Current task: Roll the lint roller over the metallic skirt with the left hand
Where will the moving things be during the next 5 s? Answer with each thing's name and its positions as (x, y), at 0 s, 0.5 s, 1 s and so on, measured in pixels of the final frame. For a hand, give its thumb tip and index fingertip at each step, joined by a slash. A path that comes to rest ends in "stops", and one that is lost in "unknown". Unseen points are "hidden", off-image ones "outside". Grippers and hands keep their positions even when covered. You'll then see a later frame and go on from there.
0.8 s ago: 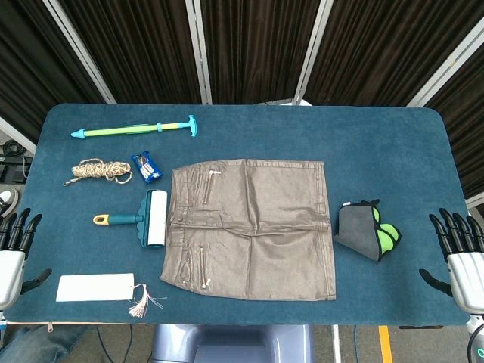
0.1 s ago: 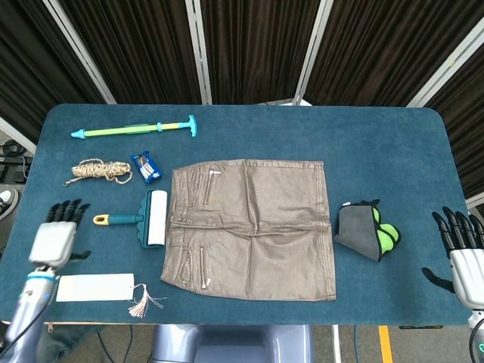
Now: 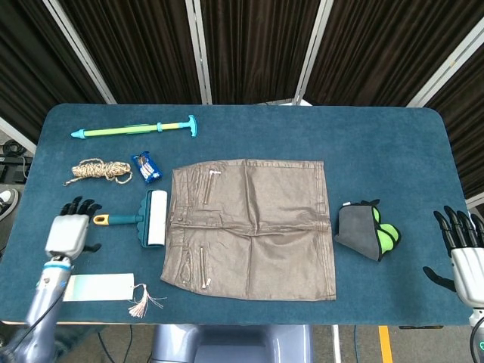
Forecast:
teal lint roller: (142, 219) (142, 219) (142, 219) (142, 215) (143, 212) (156, 209) (188, 204) (228, 203) (232, 209) (208, 210) (185, 209)
left robot hand: (100, 245)/(101, 206) (118, 230)/(119, 206) (129, 226)/(132, 208) (131, 224)/(132, 206) (134, 221)/(134, 204) (147, 214)/(148, 198) (178, 209)/(180, 191) (220, 207)/(222, 189) (224, 213)/(227, 197) (200, 213)/(203, 199) (177, 211)/(180, 198)
right robot hand: (424, 268)/(435, 212) (427, 267)/(438, 211) (427, 265)/(439, 209) (427, 265)/(438, 209) (427, 265)/(437, 209) (430, 264)/(442, 209) (437, 262)/(453, 206) (444, 260)/(463, 204) (448, 260)/(468, 204) (448, 261)/(467, 205) (444, 261)/(462, 205)

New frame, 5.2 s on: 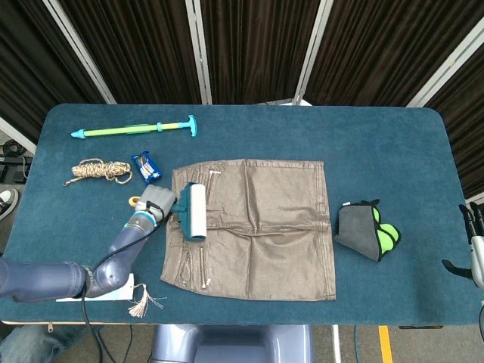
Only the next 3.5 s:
teal lint roller: (180, 209) (213, 212) (230, 214) (212, 213) (178, 213) (156, 217) (140, 223) (134, 225)
left robot hand: (172, 210)/(175, 198) (204, 213)/(208, 200) (222, 215)/(226, 203) (205, 214)/(209, 201) (172, 213)/(175, 200) (145, 221)/(151, 200) (117, 238)/(128, 196) (88, 236)/(92, 182)
right robot hand: (442, 261)/(460, 205) (447, 261)/(466, 204) (450, 260)/(470, 204) (449, 260)/(469, 204) (445, 261)/(463, 205) (440, 262)/(457, 206) (435, 264)/(449, 207) (429, 266)/(442, 209)

